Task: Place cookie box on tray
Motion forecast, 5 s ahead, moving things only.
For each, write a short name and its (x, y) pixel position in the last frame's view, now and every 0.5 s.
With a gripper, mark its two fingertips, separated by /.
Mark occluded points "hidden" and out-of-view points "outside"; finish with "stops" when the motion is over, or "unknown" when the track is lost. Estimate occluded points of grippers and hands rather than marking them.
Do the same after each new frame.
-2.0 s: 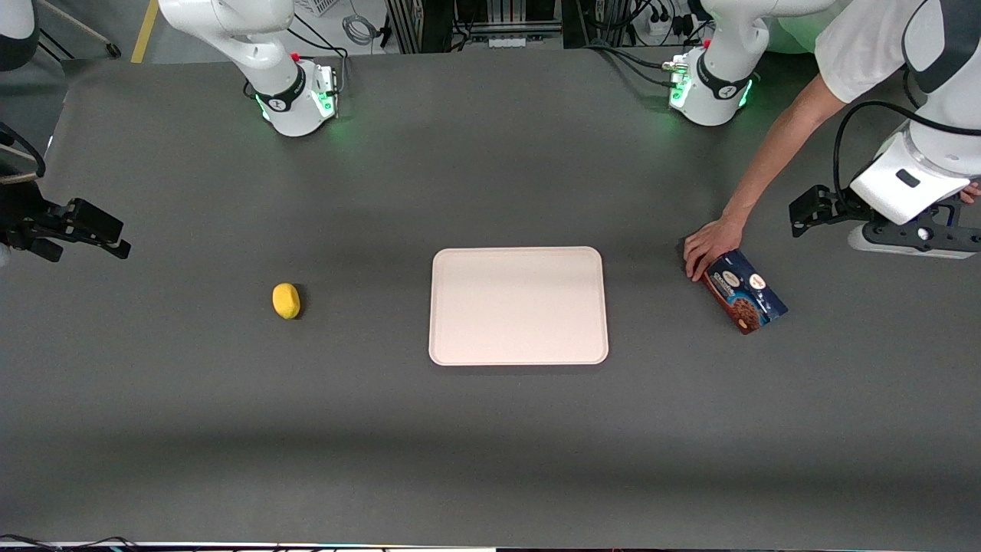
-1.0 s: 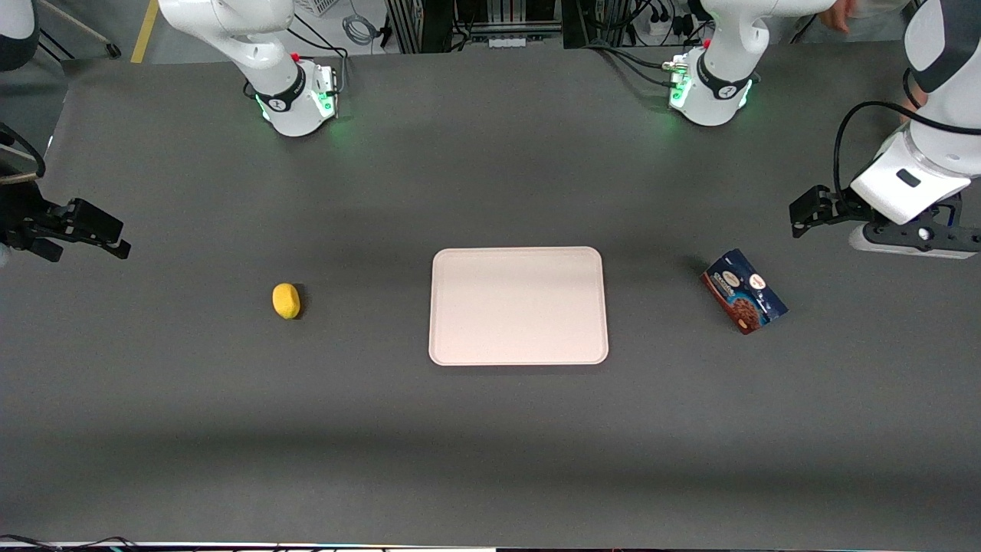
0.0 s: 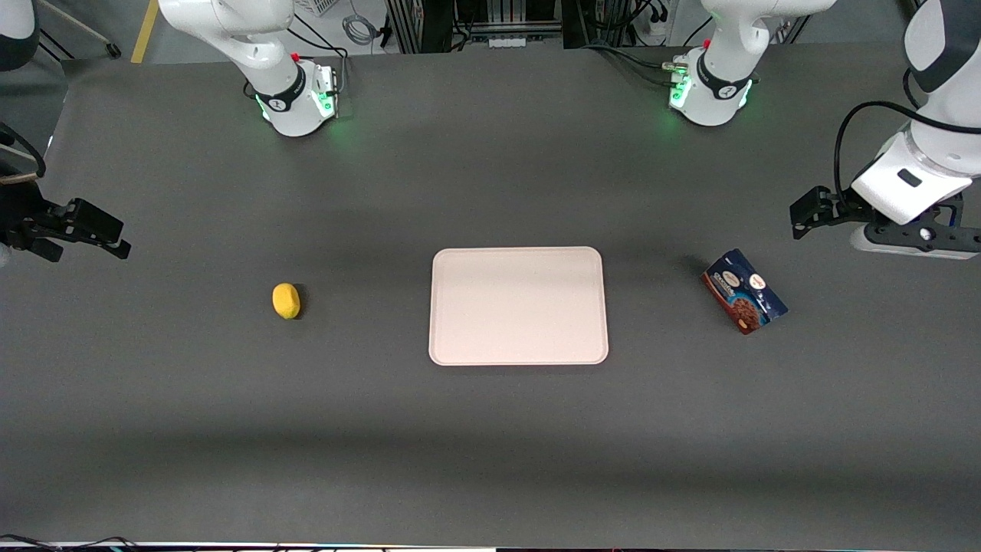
right gripper: (795, 235)/(792, 210) (795, 235)/(792, 210) (797, 235)/(794, 210) (799, 238)/(795, 213) (799, 251)/(793, 233) (791, 283)/(784, 271) (773, 320)/(765, 310) (760, 328)/(752, 317) (758, 317)/(750, 306) (747, 307)/(739, 295) (738, 304)/(730, 291)

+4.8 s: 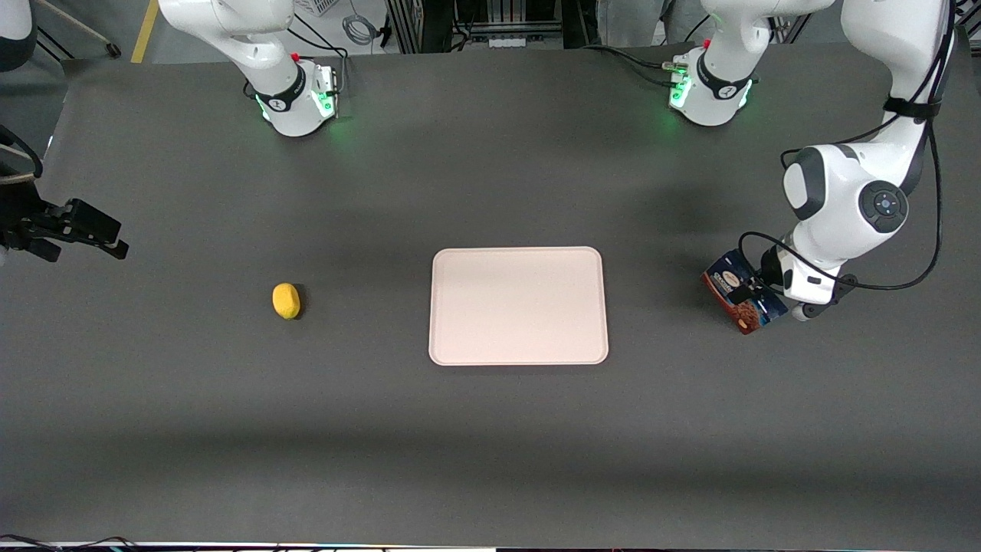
blue cookie box: (743, 291) (743, 291) (742, 293) (751, 300) (777, 302) (817, 276) (738, 271) (645, 281) (596, 302) (585, 310) (578, 314)
right gripper: (739, 304)/(731, 291) (736, 304)/(729, 290) (735, 303)/(728, 290) (748, 305)/(743, 295) (774, 306)/(769, 295) (813, 278)/(808, 266) (735, 268)/(740, 258) (636, 279)/(649, 275) (587, 299)/(605, 298) (575, 306)/(595, 306) (567, 310)/(589, 310)

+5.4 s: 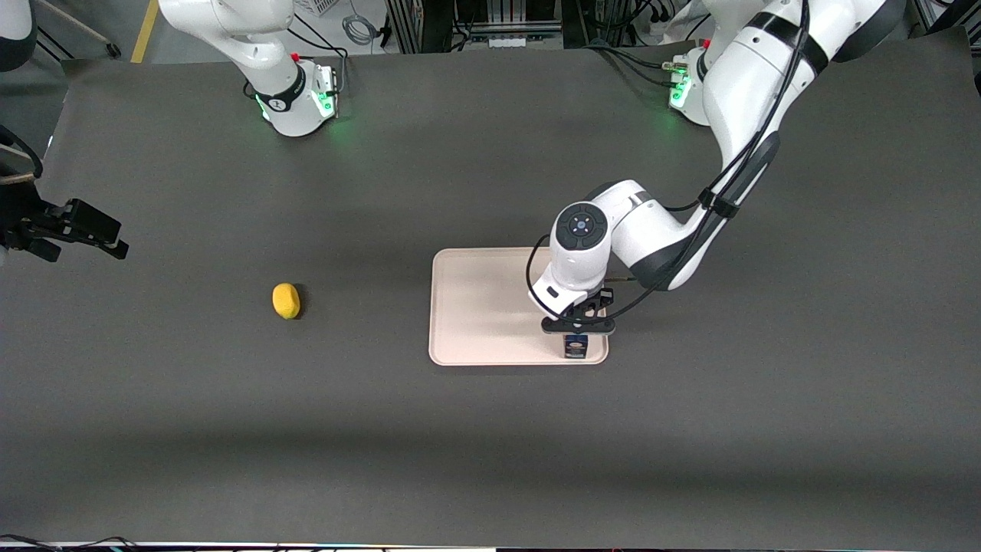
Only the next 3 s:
right gripper: (564, 310)/(587, 310) (558, 310)/(596, 310) (562, 308)/(601, 308) (624, 280)/(641, 266) (712, 250)/(709, 226) (785, 237)/(780, 211) (794, 232)/(789, 205)

